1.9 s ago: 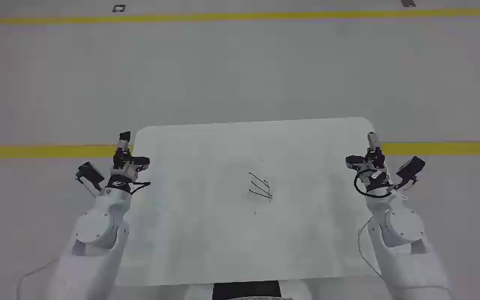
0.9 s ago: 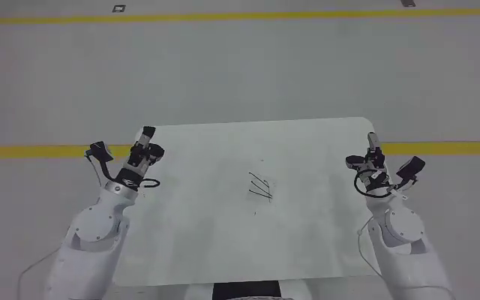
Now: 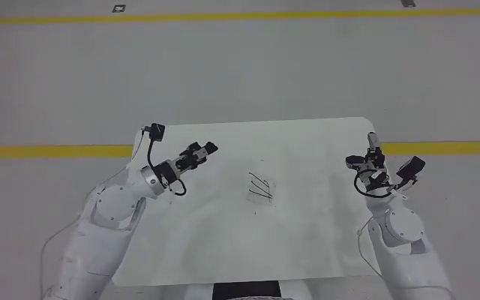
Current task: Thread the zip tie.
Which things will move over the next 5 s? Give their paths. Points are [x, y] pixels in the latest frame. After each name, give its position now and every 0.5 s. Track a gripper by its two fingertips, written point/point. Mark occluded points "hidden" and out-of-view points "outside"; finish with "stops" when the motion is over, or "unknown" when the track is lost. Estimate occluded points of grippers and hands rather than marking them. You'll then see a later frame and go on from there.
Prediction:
robot's left gripper: [203, 150]/[215, 146] [222, 162]/[239, 160] [222, 162]/[239, 160] [248, 170]/[275, 172] [248, 170]/[279, 181] [246, 167]/[276, 186] [250, 172]/[279, 195] [255, 179]/[284, 205] [253, 180]/[283, 203] [250, 186]/[286, 199] [244, 184]/[280, 194]

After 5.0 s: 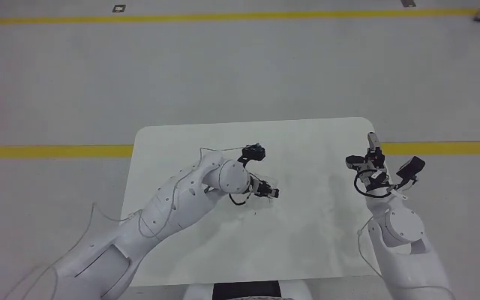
robot's left gripper: [244, 184]/[280, 194] [245, 182]/[282, 187] [245, 179]/[281, 187] [245, 177]/[277, 195] [252, 176]/[284, 197] [257, 182]/[287, 205] [260, 187]/[289, 211] [261, 191]/[289, 216] [260, 199]/[286, 228] [259, 198]/[284, 227] [252, 186]/[273, 219]

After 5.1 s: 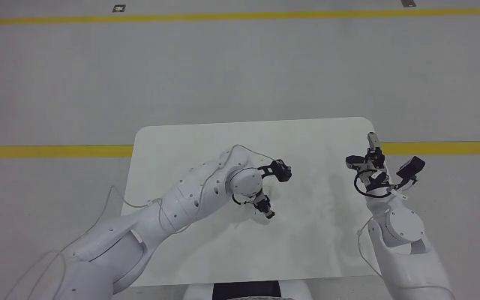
robot's left gripper: [253, 184]/[273, 218] [254, 183]/[273, 218] [254, 183]/[273, 218] [252, 175]/[261, 215] [252, 172]/[258, 213] [256, 179]/[258, 210] [256, 196]/[256, 196] [256, 191]/[256, 200] stops

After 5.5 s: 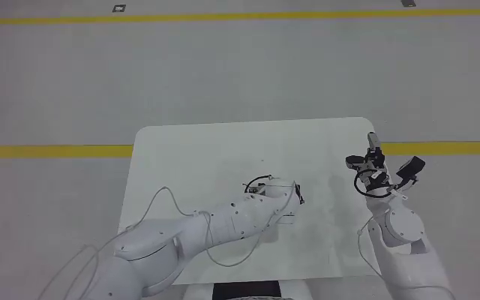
robot's left gripper: [257, 191]/[257, 202] [255, 195]/[255, 195] [258, 191]/[258, 191] [258, 187]/[258, 187] [261, 185]/[260, 190] [261, 186]/[260, 196] [260, 185]/[258, 200] [259, 183]/[258, 197] [260, 188]/[260, 191] [260, 181]/[258, 195] [261, 188]/[260, 193]

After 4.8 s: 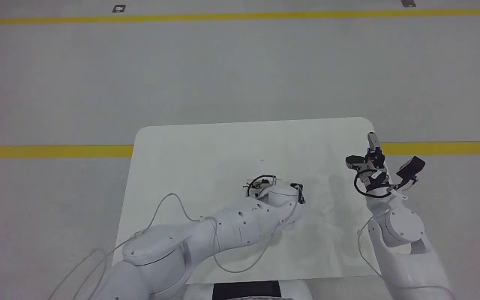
robot's left gripper: [260, 184]/[259, 196] [261, 190]/[261, 192] [262, 187]/[261, 197] [260, 190]/[259, 199] [257, 194]/[257, 195] [260, 187]/[260, 187] [254, 175]/[254, 175] [245, 169]/[245, 170] [245, 169]/[245, 170] [247, 166]/[247, 166] [249, 158]/[249, 158]

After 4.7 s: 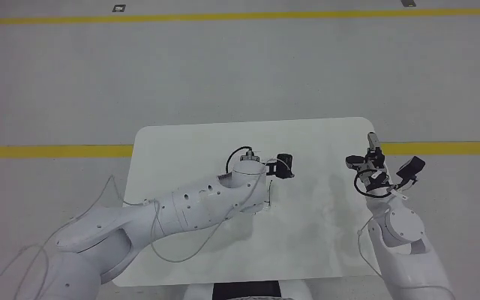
black zip tie: hidden [247, 161] [244, 160] [239, 159] [234, 158] [231, 155] [228, 145] [228, 144] [226, 149] [222, 155] [215, 165]
robot's left gripper: [250, 161]/[250, 161] [248, 159]/[248, 159] [240, 163]/[240, 163] [237, 156]/[238, 156] [234, 159]/[234, 159] [233, 154]/[234, 154] [230, 144]/[231, 144] [230, 142]/[230, 142] [230, 145]/[230, 146] [225, 156]/[225, 157] [217, 163]/[217, 164]
robot's right gripper: [375, 130]/[353, 156] [375, 130]/[353, 156] [375, 130]/[353, 156] [375, 130]/[353, 156] [375, 130]/[353, 156] [375, 130]/[353, 156] [340, 130]/[326, 153] [309, 136]/[301, 157] [286, 140]/[280, 165] [283, 138]/[275, 167] [264, 141]/[259, 175]

